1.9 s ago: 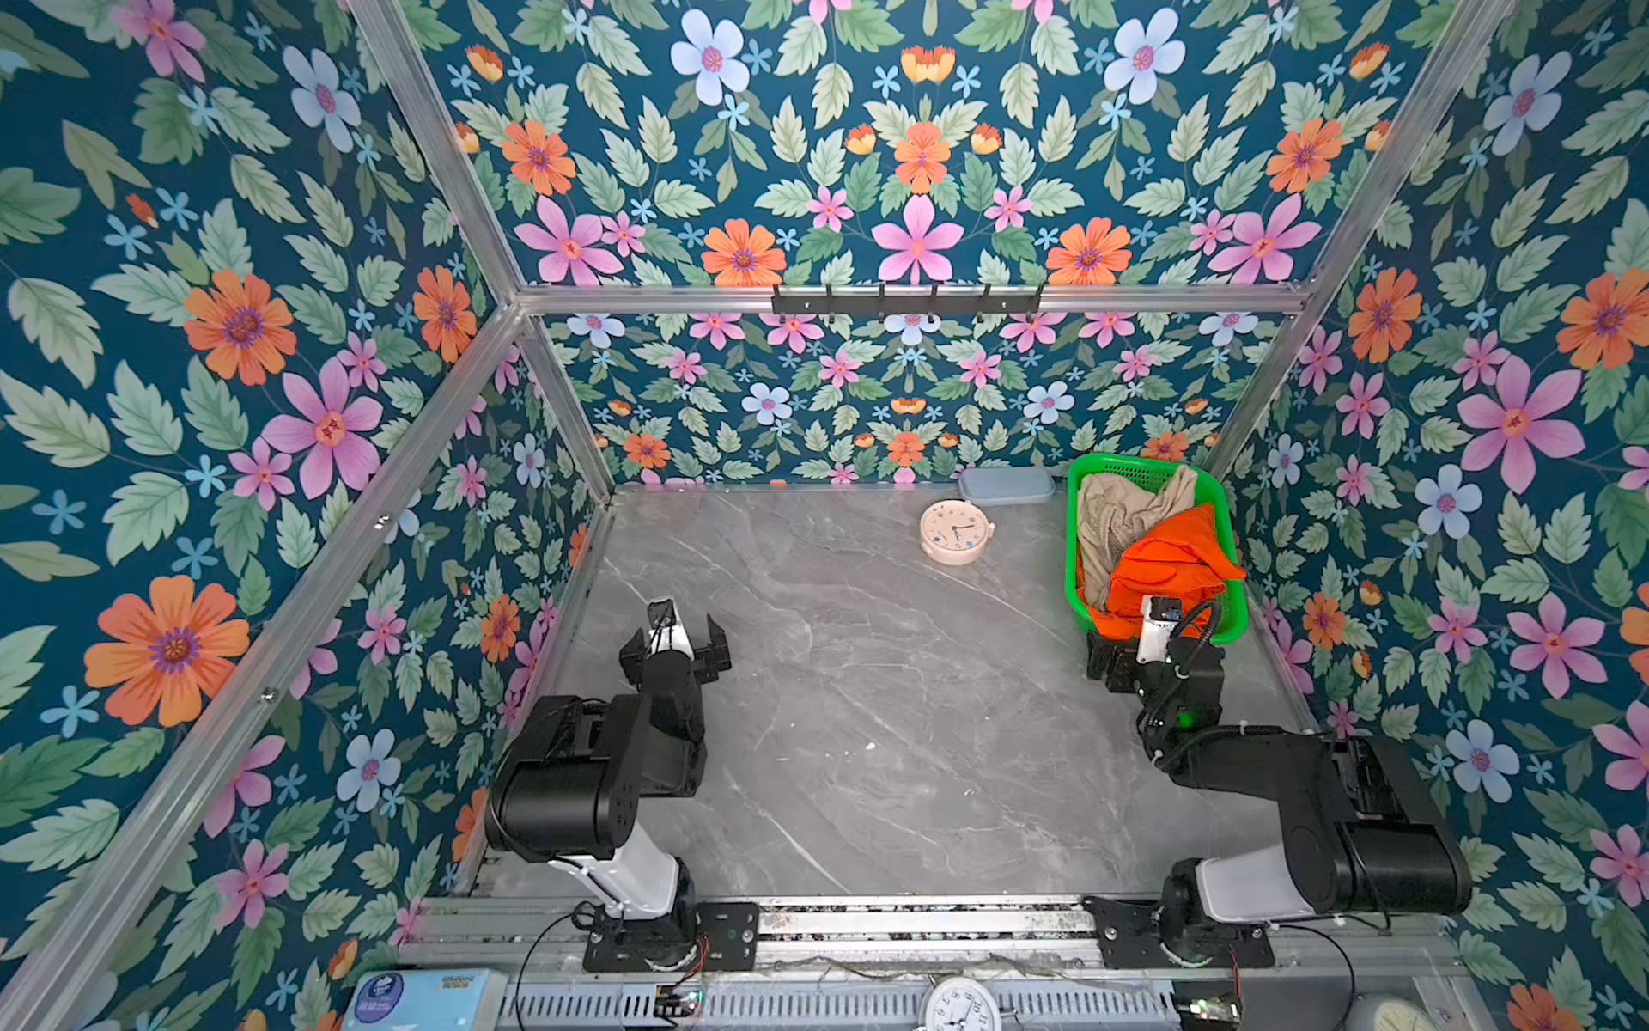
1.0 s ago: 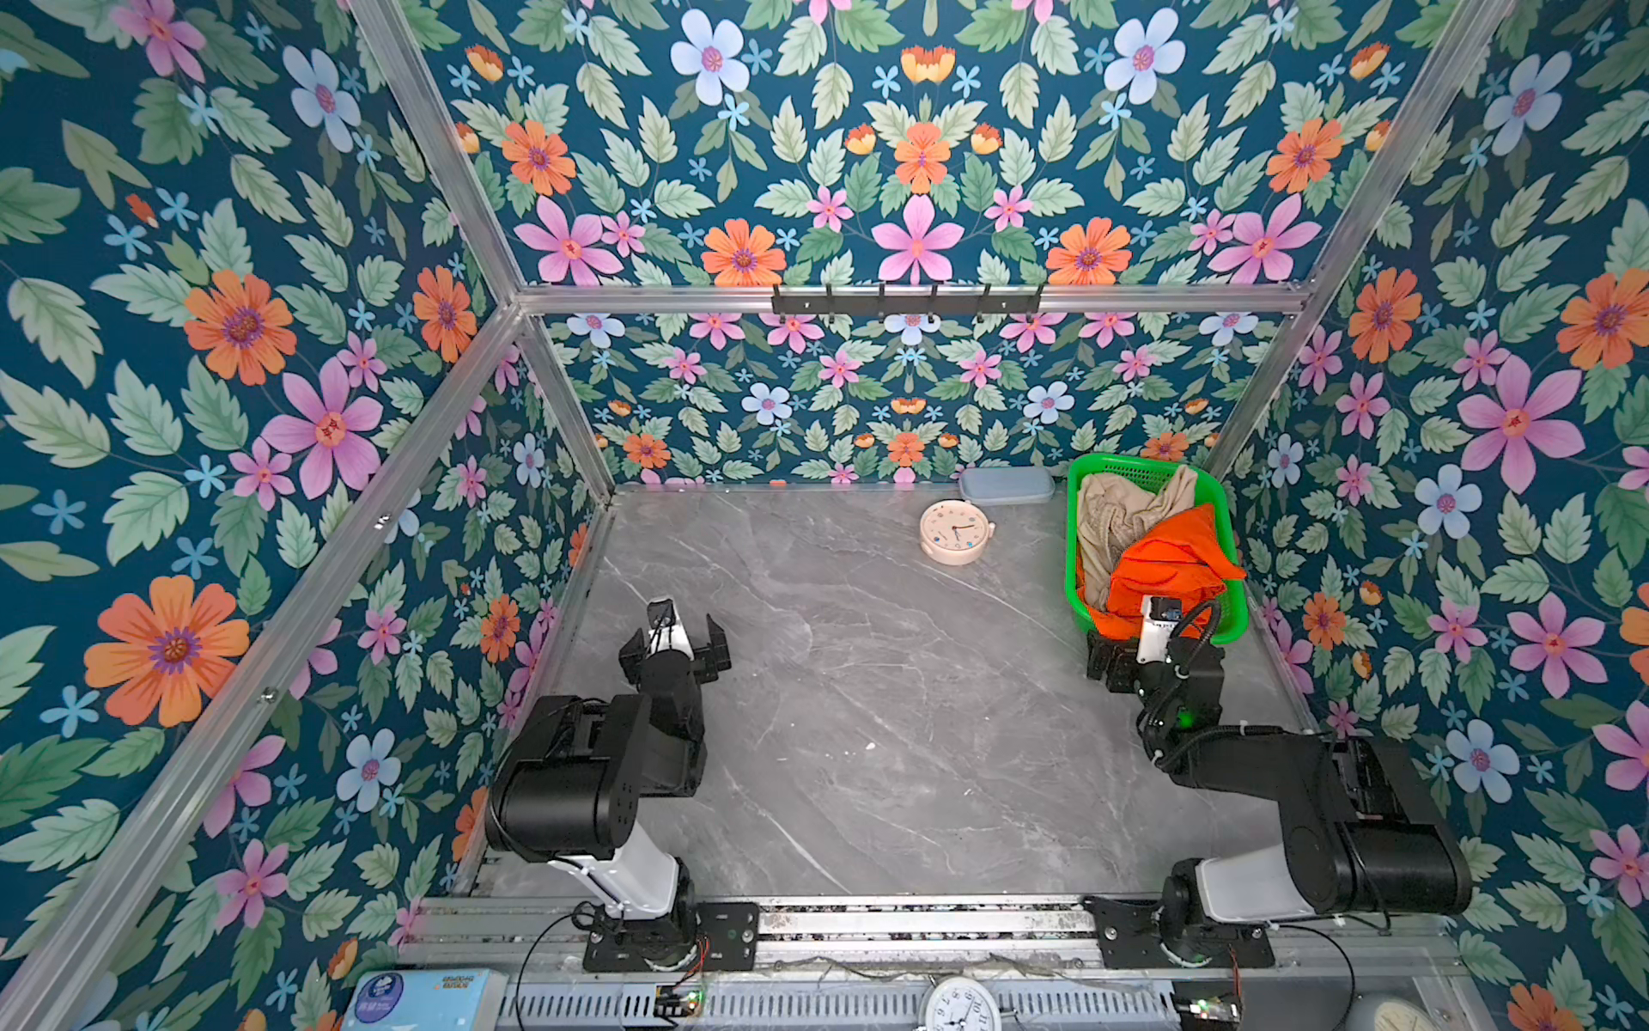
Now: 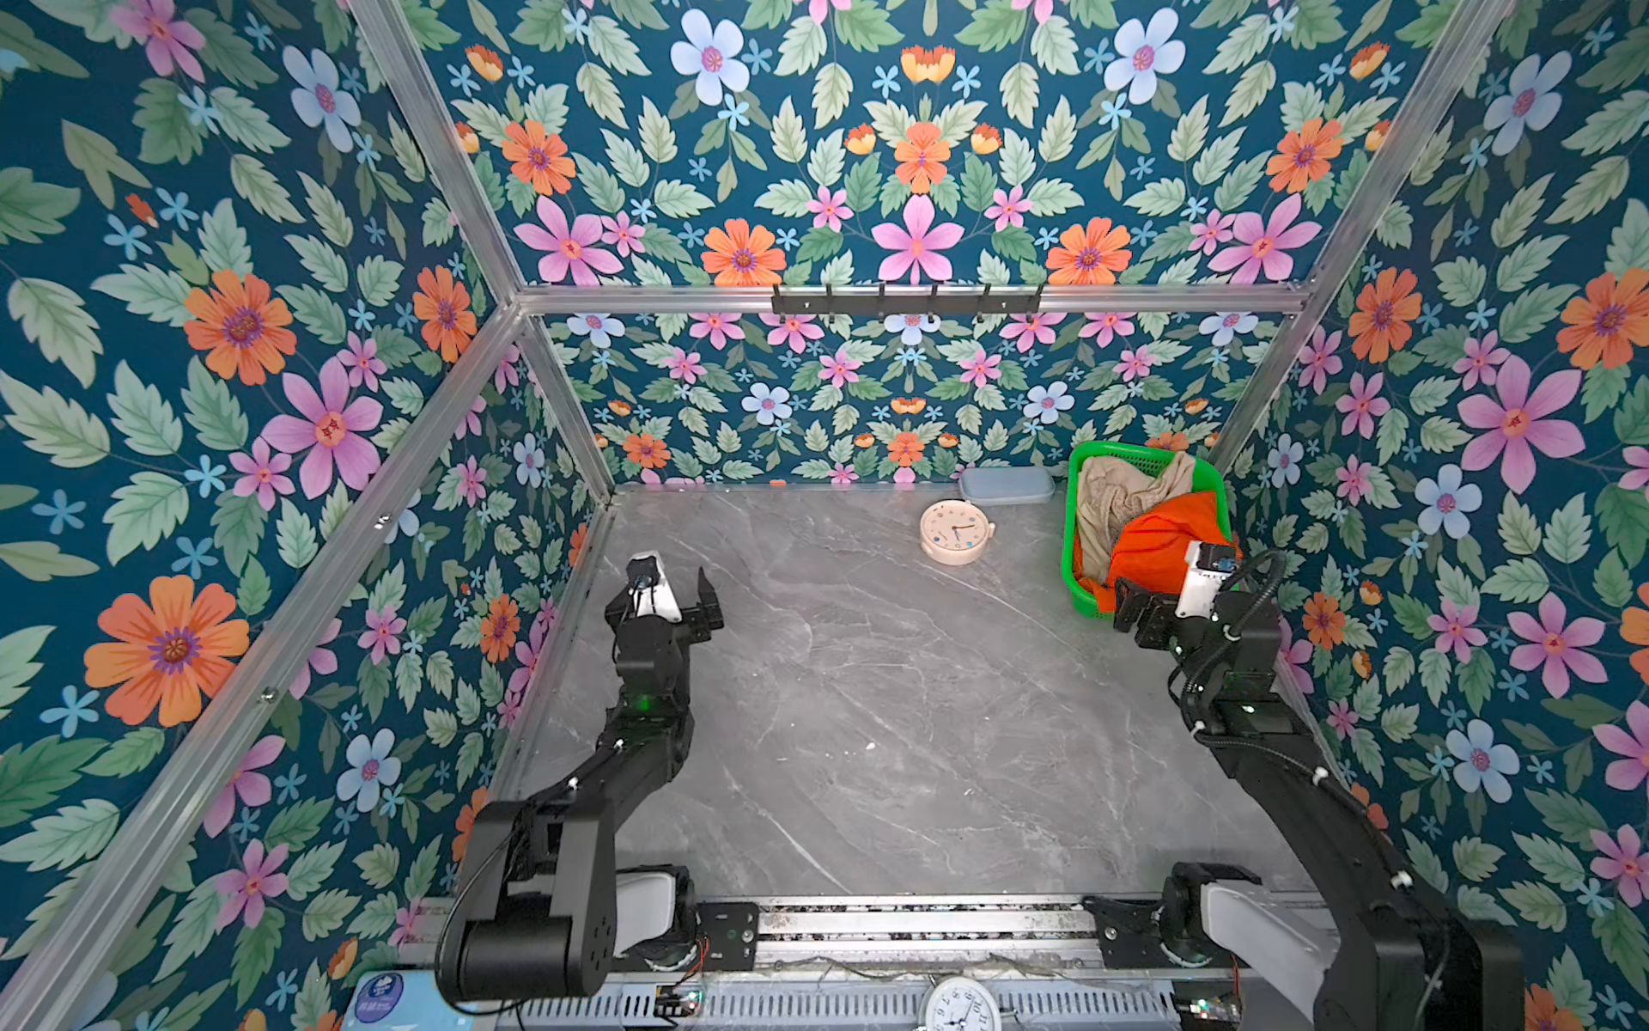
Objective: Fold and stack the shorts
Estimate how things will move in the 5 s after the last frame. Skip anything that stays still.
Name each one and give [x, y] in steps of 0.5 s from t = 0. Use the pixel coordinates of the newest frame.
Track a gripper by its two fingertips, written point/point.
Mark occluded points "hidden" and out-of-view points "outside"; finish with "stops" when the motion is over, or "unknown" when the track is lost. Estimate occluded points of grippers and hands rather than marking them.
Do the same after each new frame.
orange shorts: [1162, 554] [1160, 558] [1159, 562] [1164, 557] [1165, 529] [1161, 483] [1059, 533] [966, 635] [914, 680] [898, 697] [896, 701]
robot's left gripper: [634, 584]/[696, 572] [680, 564]/[734, 556] [696, 574]/[744, 564] [695, 567]/[743, 557] [690, 551]/[740, 543] [698, 537]/[748, 535] [726, 529]/[775, 547] [739, 543]/[786, 565] [716, 558]/[766, 564] [800, 617]/[843, 625] [859, 704]/[902, 712]
robot's right gripper: [1119, 580]/[1183, 588] [1148, 556]/[1210, 588] [1134, 551]/[1193, 576] [1180, 509]/[1183, 511] [1213, 405]/[1214, 405] [1247, 298]/[1249, 298] [1128, 348]/[1129, 348] [973, 482]/[975, 482] [838, 527]/[850, 528] [881, 559]/[916, 558] [983, 691]/[1029, 696]

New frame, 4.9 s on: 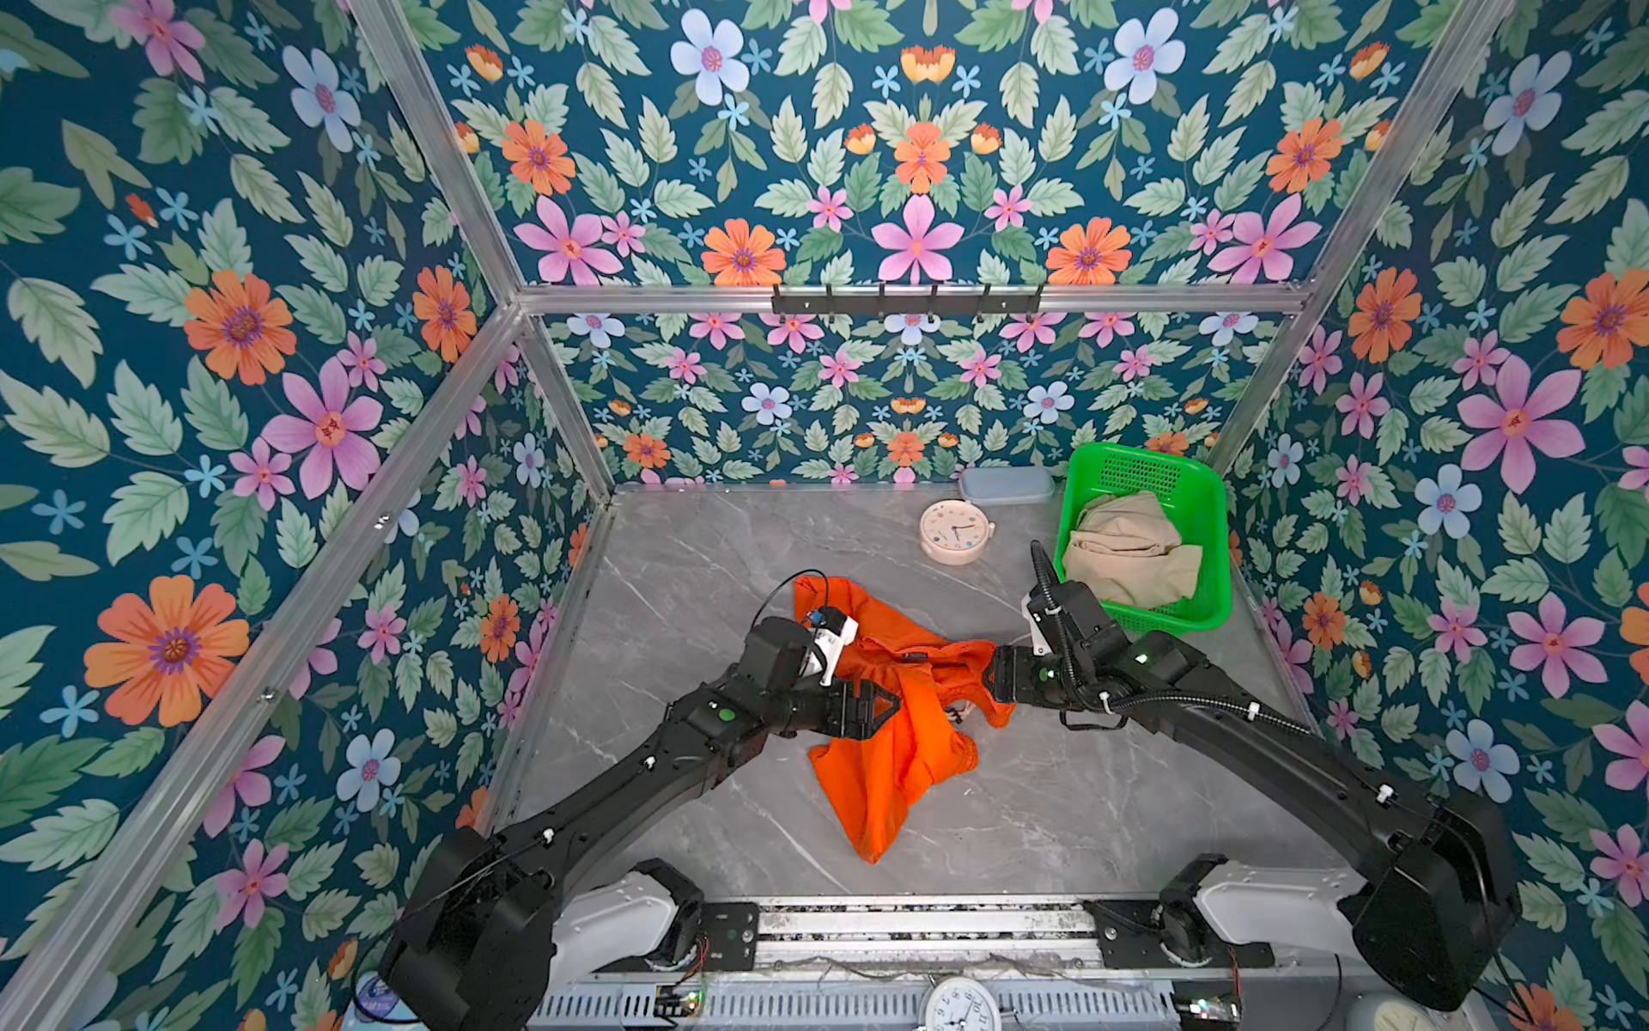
orange shorts: [897, 701] [895, 700] [901, 689] [936, 688] [941, 692] [934, 681] [933, 662] [878, 678] [859, 676] stops
robot's left gripper: [856, 696]/[898, 704] [860, 739]/[894, 745] [847, 710]/[852, 710] [834, 701]/[868, 711] [860, 720]/[889, 748] [898, 719]/[903, 727] [858, 665]/[858, 665] [830, 640]/[830, 640] [807, 608]/[832, 615] [852, 625]/[879, 653] [908, 716]/[914, 748]
robot's right gripper: [983, 679]/[1028, 685] [983, 695]/[1030, 700] [992, 616]/[994, 616] [1004, 568]/[1005, 568] [993, 578]/[995, 577] [990, 577]/[992, 577] [1073, 590]/[1074, 589] [1018, 596]/[1020, 596] [959, 550]/[989, 554] [984, 593]/[1019, 599] [995, 667]/[1023, 679]

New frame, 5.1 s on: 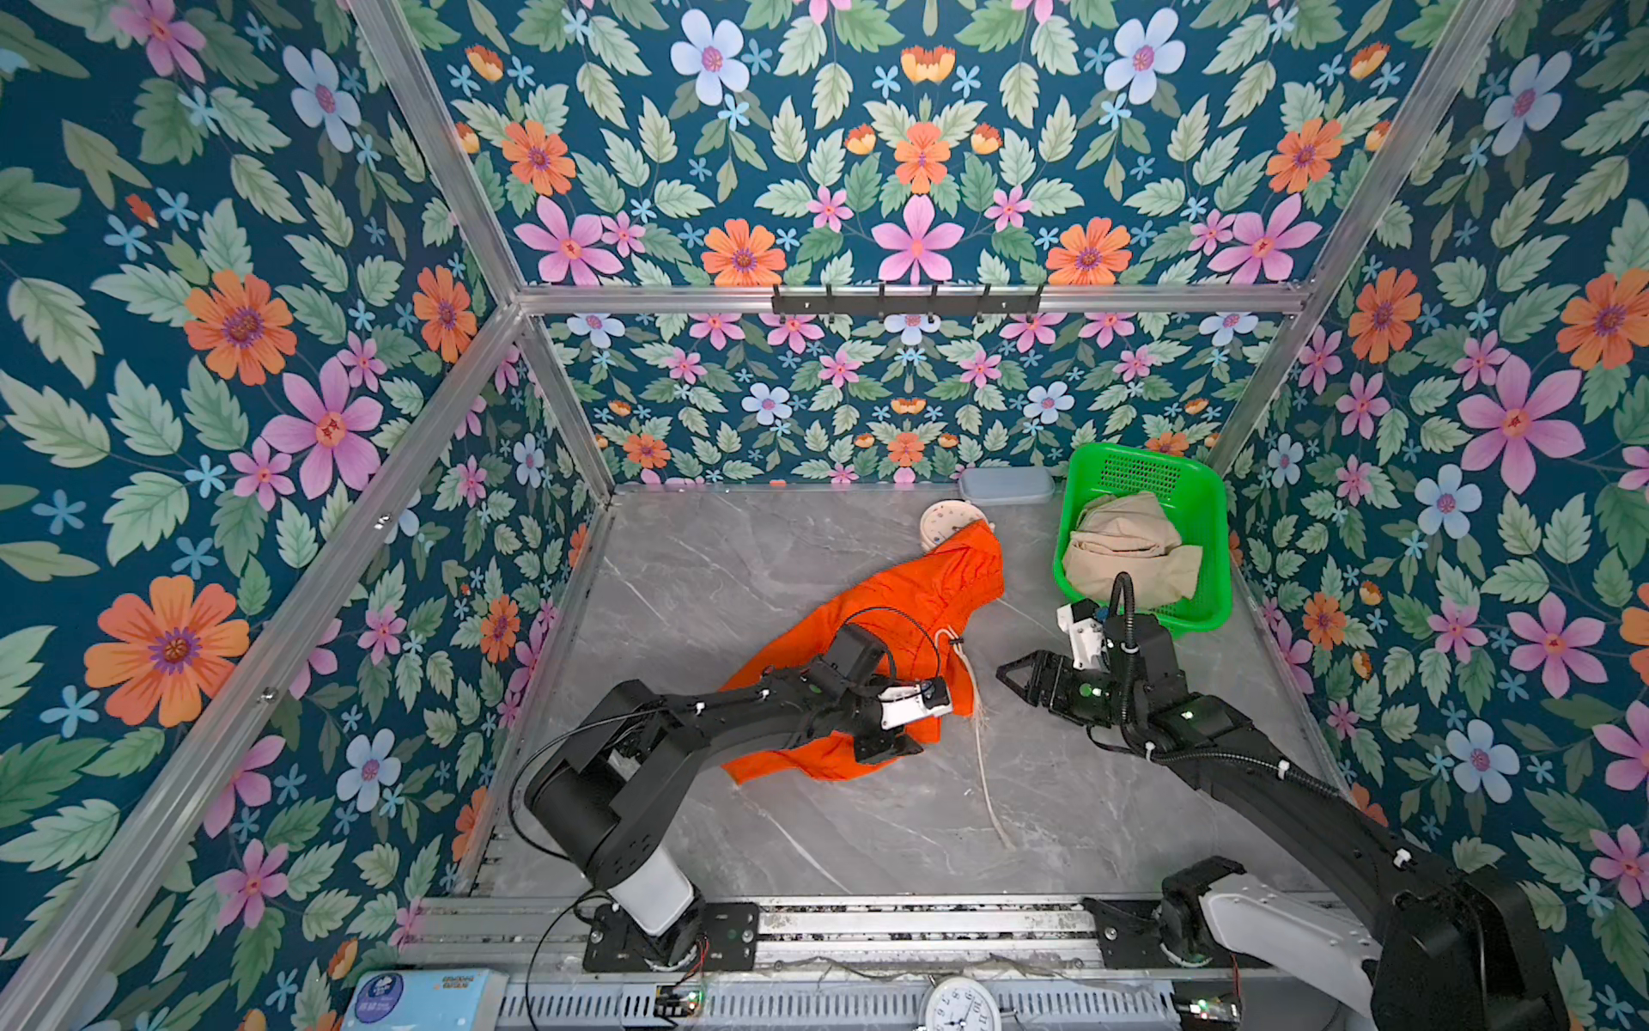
orange shorts: [858, 670] [858, 667] [863, 665] [876, 665] [884, 670] [903, 663] [941, 627] [969, 655] [973, 676] stops
robot's left gripper: [915, 719]/[919, 750] [916, 718]/[920, 739] [923, 711]/[924, 713] [938, 699]/[939, 701] [943, 702]/[946, 710] [891, 646]/[917, 675] [822, 641]/[861, 664] [820, 621]/[853, 645] [820, 625]/[846, 653] [788, 628]/[807, 660] [788, 671]/[788, 699]
robot's right gripper: [997, 672]/[1024, 685] [998, 683]/[1024, 698] [992, 680]/[1015, 700] [943, 679]/[961, 711] [928, 672]/[939, 696] [950, 576]/[952, 581] [978, 481]/[981, 485] [1041, 543]/[1045, 547] [1087, 637]/[1091, 643] stops

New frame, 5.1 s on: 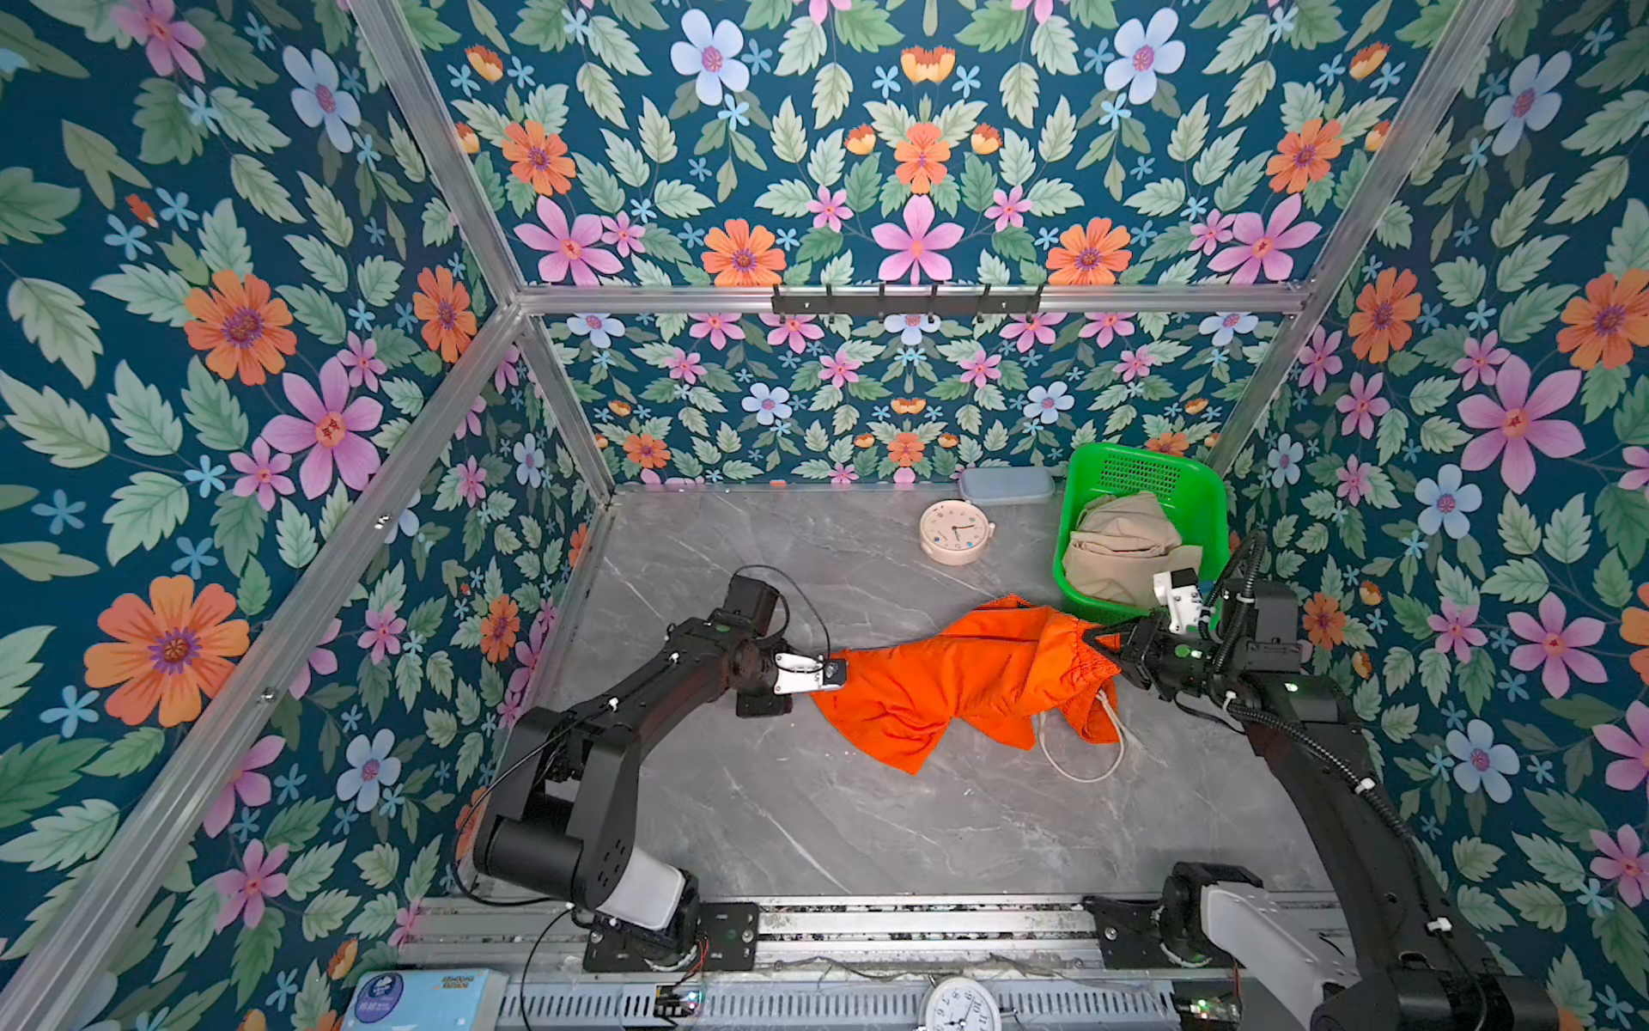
orange shorts: [969, 680] [969, 680] [969, 680] [967, 657] [966, 634] [917, 601] [838, 584] [810, 558] [816, 525] [822, 492] [851, 555]
robot's left gripper: [792, 678]/[791, 707] [799, 673]/[796, 703] [802, 671]/[801, 692] [804, 664]/[804, 664] [769, 562]/[769, 563] [672, 485]/[672, 485] [580, 490]/[580, 490] [589, 486]/[589, 486] [595, 475]/[595, 476] [624, 401]/[624, 401] [626, 527]/[626, 527]
robot's right gripper: [1084, 633]/[1088, 639] [1081, 636]/[1085, 642] [1081, 636]/[1085, 642] [1082, 635]/[1086, 641] [1106, 573]/[1109, 578] [1048, 522]/[1051, 526] [898, 470]/[902, 472] [973, 515]/[978, 515] [1017, 547]/[1021, 547] [947, 409]/[950, 411] [968, 547]/[970, 549]

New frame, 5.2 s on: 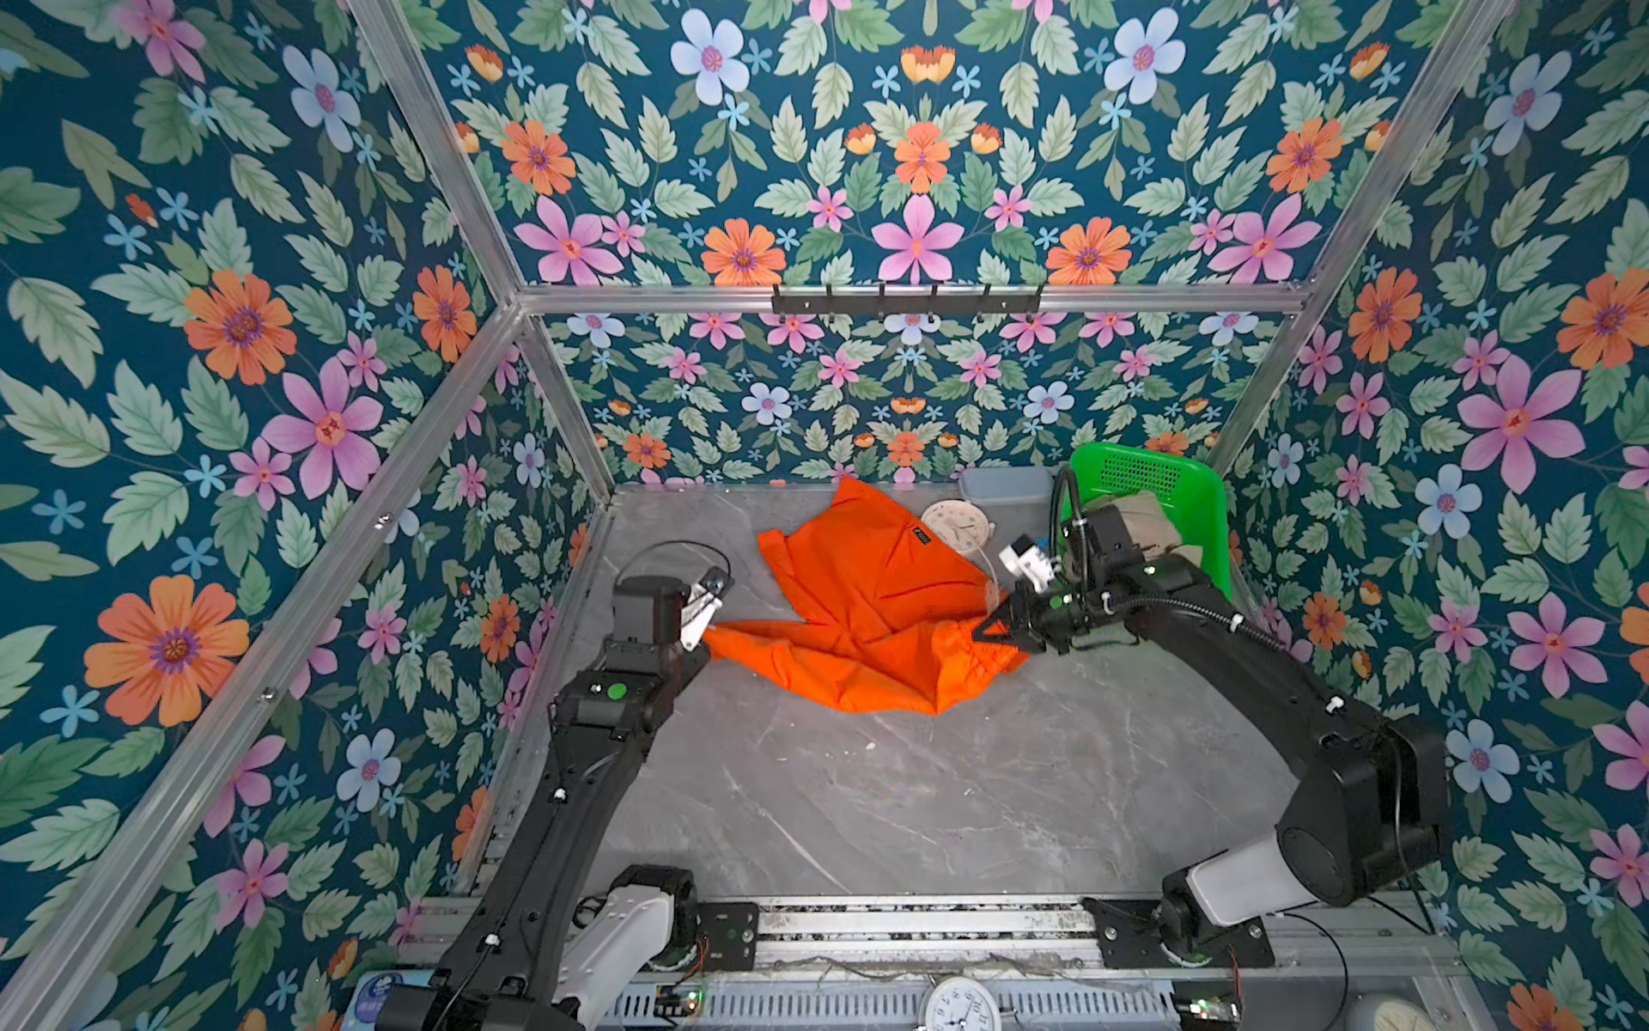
orange shorts: [868, 606] [879, 648] [884, 670] [893, 682] [907, 700] [908, 699] [899, 676] [895, 661] stops
robot's left gripper: [668, 628]/[668, 628] [688, 718]/[694, 729] [714, 674]/[739, 698] [751, 669]/[782, 673] [719, 666]/[751, 656] [719, 705]/[744, 691] [739, 691]/[739, 691] [732, 651]/[732, 651] [683, 642]/[704, 626] [643, 638]/[662, 620] [644, 639]/[662, 621]
robot's right gripper: [973, 634]/[976, 636] [996, 726]/[1001, 730] [1027, 711]/[1058, 724] [951, 742]/[981, 749] [997, 776]/[1031, 785] [911, 723]/[941, 714] [907, 709]/[937, 705] [874, 634]/[901, 622] [764, 706]/[785, 675] [714, 706]/[736, 670] [726, 686]/[731, 677]

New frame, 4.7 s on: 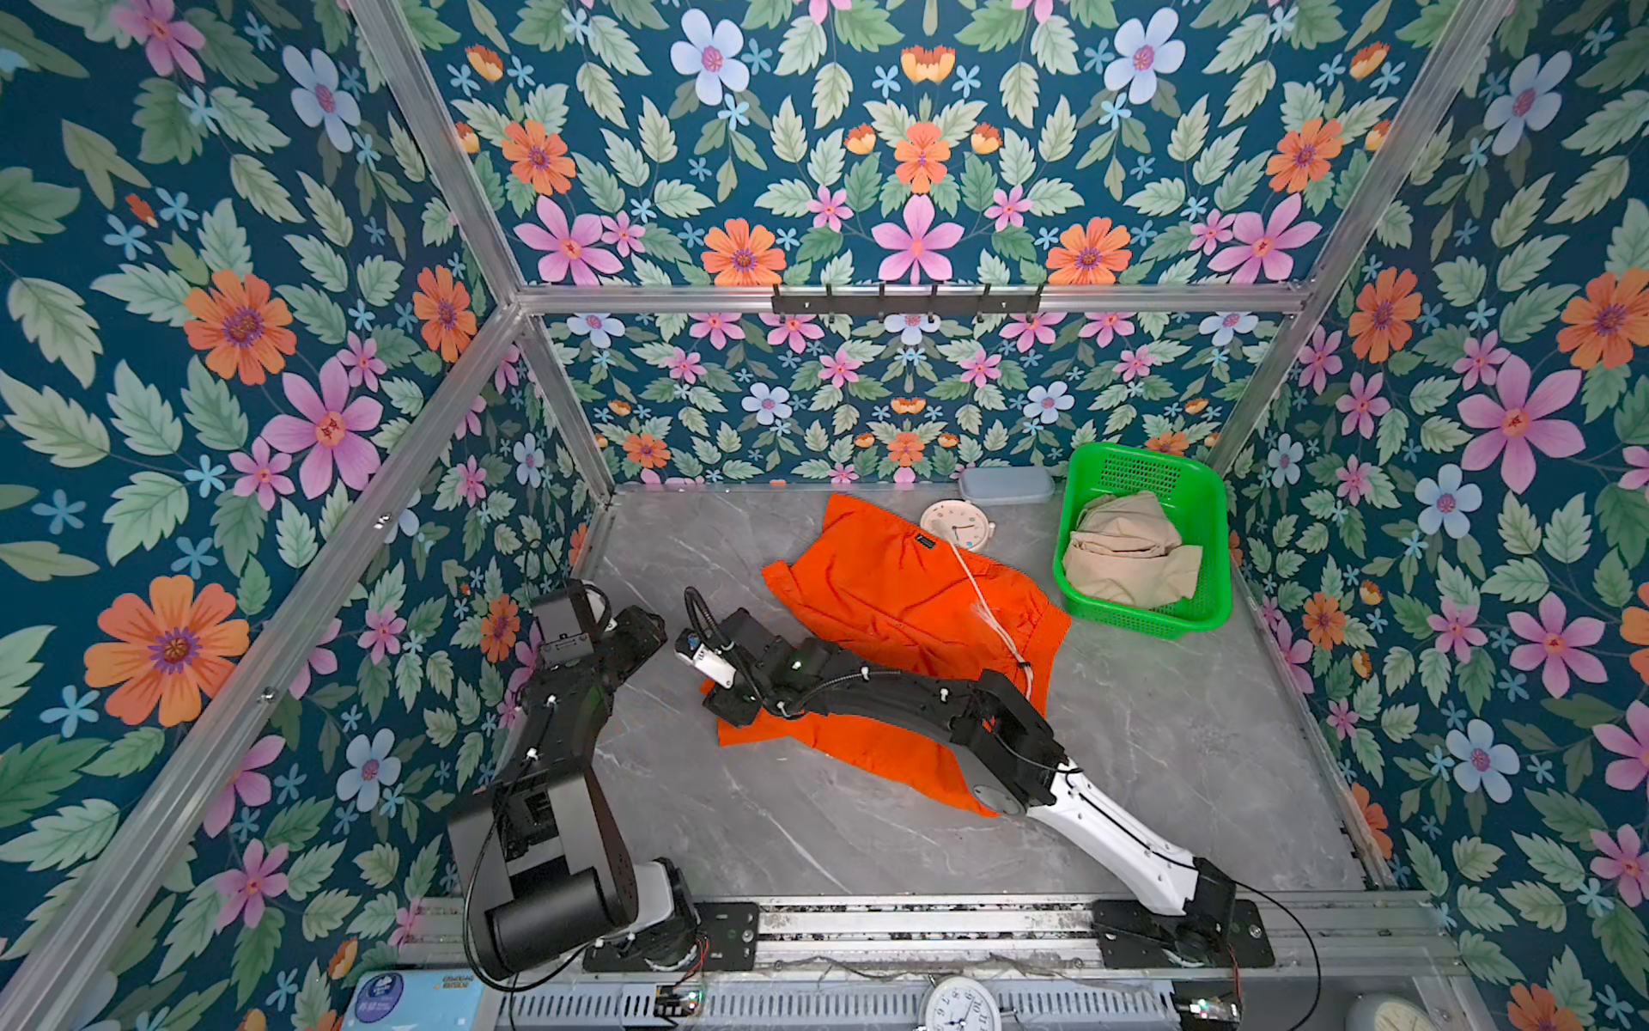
orange shorts: [897, 660] [897, 660] [897, 660] [890, 668] [889, 670] [889, 670] [889, 670] [877, 672] [868, 668] [866, 668] [872, 682]
robot's left gripper: [641, 638]/[660, 620] [662, 648]/[678, 631] [696, 681]/[711, 665] [721, 681]/[735, 668] [710, 676]/[727, 663] [717, 661]/[730, 651] [727, 658]/[730, 656] [715, 613]/[715, 613] [696, 609]/[713, 600] [741, 649]/[751, 643] [736, 721]/[745, 711]
robot's right gripper: [711, 701]/[731, 666] [732, 677]/[733, 675] [744, 729]/[746, 724] [737, 815]/[743, 782] [805, 735]/[824, 709] [902, 693]/[930, 688] [926, 705]/[955, 703] [957, 736]/[988, 736] [955, 717]/[989, 715] [935, 738]/[967, 735] [963, 786]/[996, 789]

